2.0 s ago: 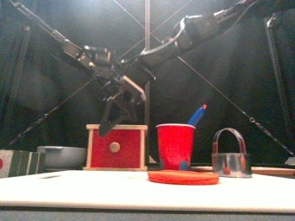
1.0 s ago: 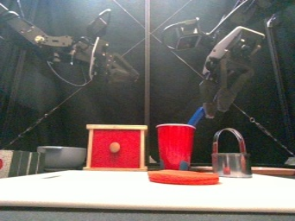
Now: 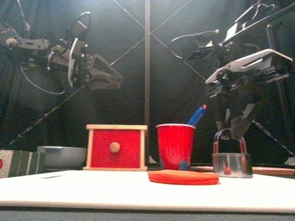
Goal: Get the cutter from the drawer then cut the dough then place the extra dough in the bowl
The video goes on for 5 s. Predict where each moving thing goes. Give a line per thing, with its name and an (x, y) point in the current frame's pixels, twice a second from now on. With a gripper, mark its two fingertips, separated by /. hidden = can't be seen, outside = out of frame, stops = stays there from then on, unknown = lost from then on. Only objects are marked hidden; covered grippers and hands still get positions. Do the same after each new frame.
metal cutter with handle: (232, 156) (211, 140) (189, 125) (177, 130) (180, 139) (180, 143) stops
left gripper: (123, 78)/(120, 86) (122, 81)/(119, 88) (121, 83)/(118, 90) (120, 83)/(117, 91) (119, 83)/(116, 91) (119, 84)/(115, 92) (117, 87)/(114, 94) (121, 76)/(118, 85) (132, 65)/(129, 77) (155, 80)/(147, 96) (159, 86)/(150, 104)
right gripper: (236, 139)/(225, 139) (212, 125)/(205, 124) (187, 111)/(185, 109) (176, 115)/(174, 113) (179, 123)/(175, 121) (178, 126)/(173, 124) (180, 128)/(172, 126) (182, 108)/(175, 106) (191, 81)/(184, 82) (220, 85)/(202, 97) (209, 87)/(195, 99)

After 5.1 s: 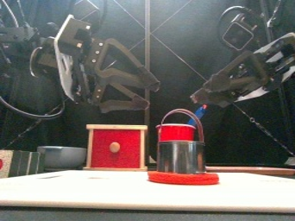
metal cutter with handle: (181, 145) (181, 145) (181, 145) (181, 145) (181, 145) (184, 145) (184, 145) (184, 147) (184, 149) (186, 151) (188, 151)
left gripper: (159, 86)/(149, 105) (168, 101)/(156, 116) (177, 115)/(162, 127) (182, 122)/(165, 133) (178, 131)/(167, 137) (175, 132)/(171, 136) (174, 136)/(171, 138) (175, 139)/(172, 141) (175, 144)/(173, 145) (179, 147)/(176, 149) (182, 148)/(179, 149)
right gripper: (204, 88)/(192, 99) (202, 101)/(191, 112) (200, 114)/(190, 124) (199, 123)/(189, 135) (190, 129)/(188, 132) (189, 132)/(188, 133) (187, 135)/(186, 135) (188, 140)/(186, 140) (188, 145)/(186, 145) (191, 148)/(188, 148) (192, 149)/(189, 149)

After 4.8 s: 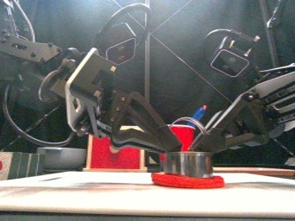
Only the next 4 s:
metal cutter with handle: (188, 151) (188, 151) (178, 149) (172, 148) (176, 148) (179, 148) (180, 149) stops
red-orange dough: (188, 180) (188, 180) (177, 179) (170, 176) (174, 176) (177, 177) (179, 177) stops
left gripper: (182, 148)/(179, 149) (182, 148)/(179, 149) (182, 140)/(170, 145) (179, 125)/(166, 131) (170, 134)/(161, 138) (160, 144)/(157, 146) (156, 153)/(155, 154) (157, 162)/(155, 163) (158, 168)/(156, 168)
right gripper: (192, 149)/(189, 149) (192, 149)/(189, 149) (182, 148)/(179, 147) (173, 145)/(170, 144) (175, 139)/(172, 137) (177, 134)/(173, 130) (179, 133)/(175, 130) (178, 136)/(173, 133) (178, 137)/(173, 135)

